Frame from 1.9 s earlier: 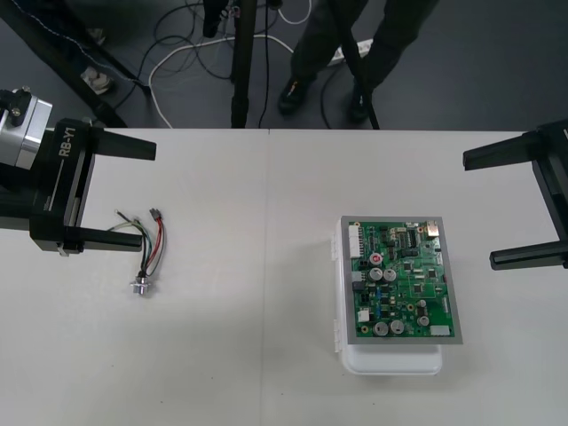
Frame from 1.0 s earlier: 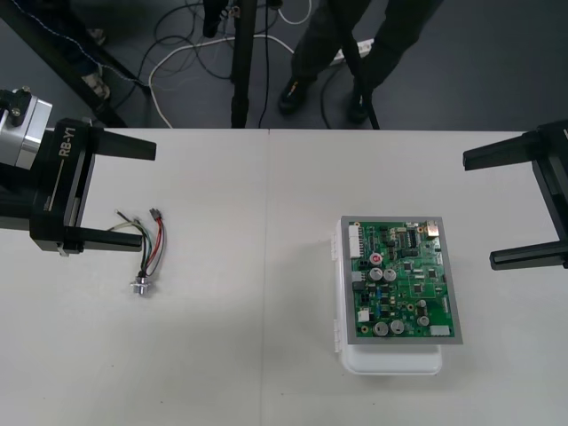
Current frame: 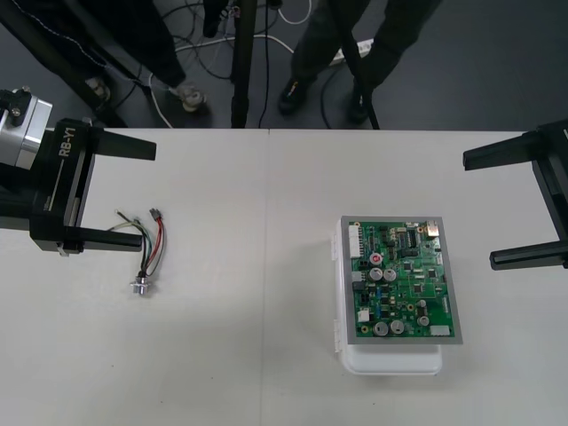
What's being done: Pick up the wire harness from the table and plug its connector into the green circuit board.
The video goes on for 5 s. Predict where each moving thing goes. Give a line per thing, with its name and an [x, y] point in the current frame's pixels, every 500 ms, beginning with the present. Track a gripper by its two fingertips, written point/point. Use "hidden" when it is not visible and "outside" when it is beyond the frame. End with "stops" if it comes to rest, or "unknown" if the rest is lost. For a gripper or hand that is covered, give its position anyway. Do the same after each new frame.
robot's left gripper: [137, 243]/[152, 162] [137, 243]/[152, 162] [137, 243]/[152, 162] [137, 243]/[152, 162] [137, 243]/[152, 162] [143, 256]/[157, 177] [146, 262]/[159, 186] [135, 289]/[143, 225] [138, 310]/[120, 261] [98, 336]/[79, 283] [92, 350]/[72, 298]

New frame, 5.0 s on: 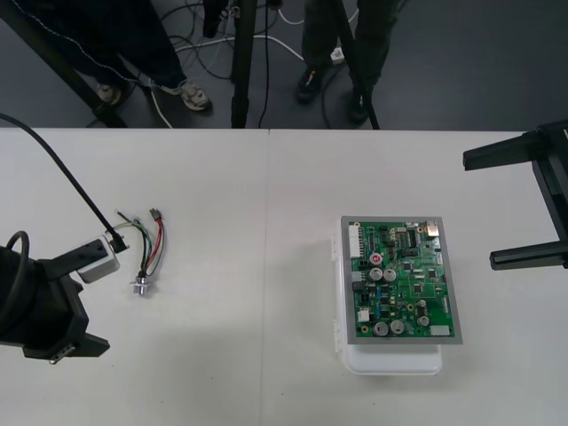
robot's left gripper: [92, 350]/[72, 298] [103, 337]/[76, 290] [139, 313]/[103, 276] [158, 306]/[115, 279] [158, 305]/[114, 287] [155, 309]/[111, 294] [155, 302]/[111, 289] [156, 300]/[114, 288] [157, 301]/[115, 289] [158, 298]/[116, 287] [160, 288]/[118, 278]

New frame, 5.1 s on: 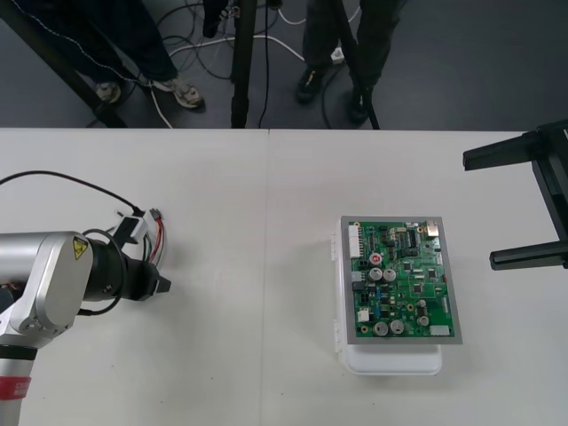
wire harness with connectors: [145, 248] [145, 248] [146, 248] [147, 247] [156, 246] [173, 227] [186, 221] [199, 201] [218, 196] [246, 232] [250, 228]
robot's left gripper: [159, 288]/[118, 279] [159, 291]/[117, 282] [146, 289]/[131, 285] [148, 288]/[134, 285] [153, 288]/[141, 282] [156, 271]/[146, 263] [162, 271]/[155, 260] [150, 256]/[153, 241] [147, 259]/[161, 240] [164, 304]/[181, 282] [171, 292]/[186, 272]

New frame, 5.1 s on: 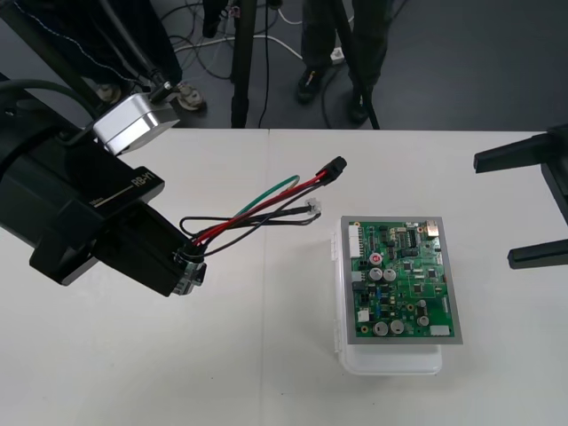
wire harness with connectors: [249, 225] [244, 211] [250, 208] [264, 211] [275, 212] [279, 208] stops
robot's left gripper: [171, 289]/[186, 269] [171, 275]/[185, 258] [177, 272]/[190, 254] [191, 281]/[206, 262] [202, 282]/[216, 263] [206, 278]/[220, 259] stops
robot's right gripper: [505, 250]/[475, 166] [505, 166]/[471, 104] [494, 139]/[468, 72] [480, 119]/[457, 49] [444, 142]/[412, 60] [419, 177]/[376, 93] [403, 182]/[358, 89] [391, 191]/[342, 94] [383, 204]/[331, 108] [385, 205]/[332, 108] [388, 209]/[335, 113]

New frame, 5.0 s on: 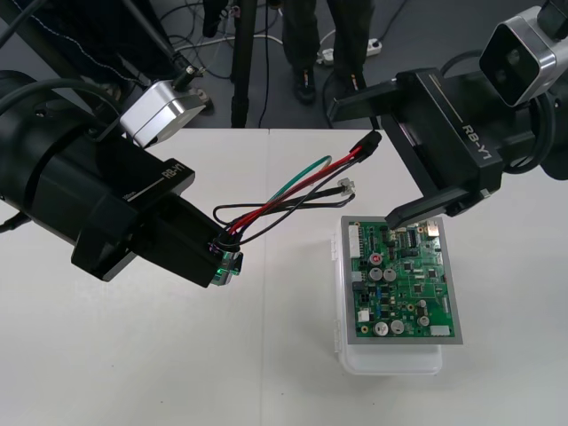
wire harness with connectors: [283, 208] [283, 208] [285, 211] [283, 210] [291, 206] [316, 202] [340, 199] [358, 203] [348, 197] [348, 206] [344, 214]
robot's left gripper: [209, 279]/[222, 259] [209, 280]/[222, 259] [209, 280]/[222, 260] [209, 281]/[222, 260] [194, 304]/[234, 243] [202, 289]/[239, 232] [195, 242]/[225, 186] [204, 226]/[218, 173] [247, 238]/[236, 168] [294, 231]/[275, 158] [333, 224]/[313, 148]
robot's right gripper: [388, 209]/[335, 113] [384, 197]/[343, 124] [366, 165]/[360, 155] [366, 165]/[361, 155] [368, 165]/[362, 155] [382, 166]/[377, 156] [391, 166]/[386, 157] [403, 167]/[397, 159] [377, 161]/[374, 152] [381, 182]/[378, 174] [379, 183]/[376, 174]

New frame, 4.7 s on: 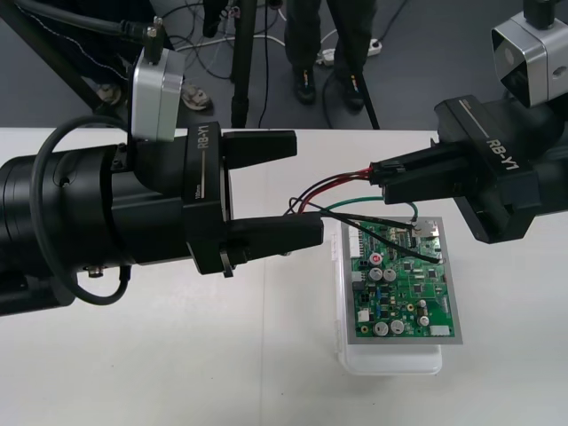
wire harness with connectors: [351, 211] [339, 217] [339, 217] [337, 212] [337, 210] [335, 211] [332, 210] [330, 209] [330, 209] [325, 211] [309, 230]
robot's left gripper: [314, 232]/[294, 155] [343, 223]/[323, 147] [356, 213]/[337, 135] [369, 227]/[350, 145] [373, 236]/[354, 154] [364, 198]/[358, 174] [360, 187]/[358, 178] [360, 187]/[358, 178] [361, 188]/[359, 178] [354, 190]/[352, 181] [329, 212]/[327, 203]
robot's right gripper: [382, 184]/[379, 177] [375, 188]/[372, 179] [371, 190]/[369, 181] [369, 186]/[367, 177] [364, 183]/[363, 174] [363, 186]/[362, 176] [366, 180]/[365, 171] [366, 180]/[365, 171] [378, 227]/[362, 139] [391, 229]/[371, 140] [454, 250]/[417, 159]

